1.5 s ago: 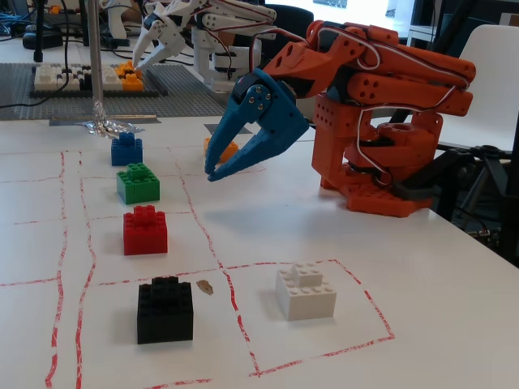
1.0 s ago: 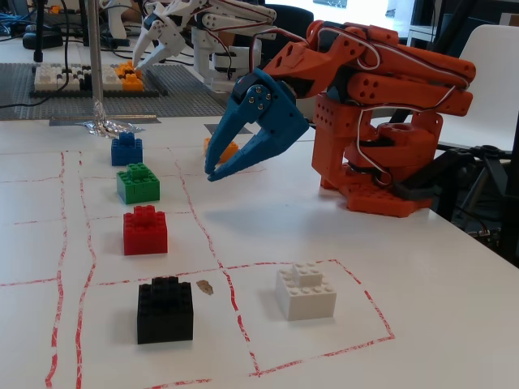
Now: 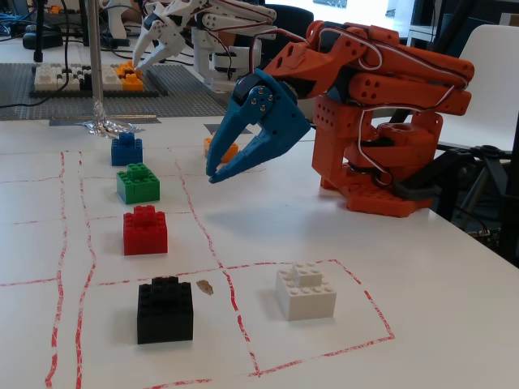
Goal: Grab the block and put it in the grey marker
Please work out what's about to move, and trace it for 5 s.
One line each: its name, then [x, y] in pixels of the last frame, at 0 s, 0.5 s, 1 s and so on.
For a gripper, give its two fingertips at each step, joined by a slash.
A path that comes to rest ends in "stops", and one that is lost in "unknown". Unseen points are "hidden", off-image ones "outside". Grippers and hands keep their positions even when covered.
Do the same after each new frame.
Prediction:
red block: [145, 232] [145, 232] [145, 232] [145, 232] [144, 232] [144, 232] [142, 232] [135, 232] [162, 160] [215, 108] [220, 101]
gripper: [208, 179]/[208, 179] [225, 156]/[225, 156] [217, 171]/[231, 171] [199, 202]/[263, 194] [175, 213]/[246, 207] [168, 229]/[234, 221] [162, 235]/[215, 229] [152, 241]/[189, 239] [170, 175]/[205, 174] [232, 116]/[256, 112] [231, 115]/[255, 113]

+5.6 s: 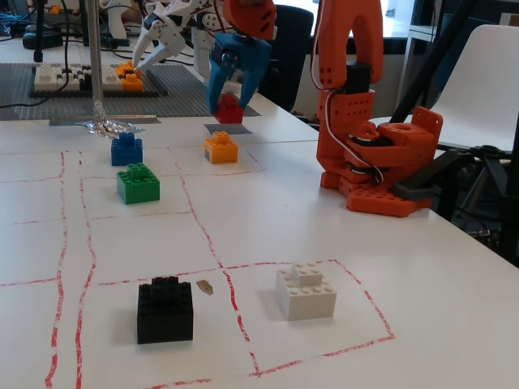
gripper: [238, 120]/[259, 119] [238, 126]/[258, 126] [241, 132]/[264, 131] [251, 121]/[288, 119] [240, 65]/[259, 65] [186, 77]/[186, 77] [145, 75]/[145, 75] [195, 154]/[195, 154] [207, 180]/[207, 180] stops

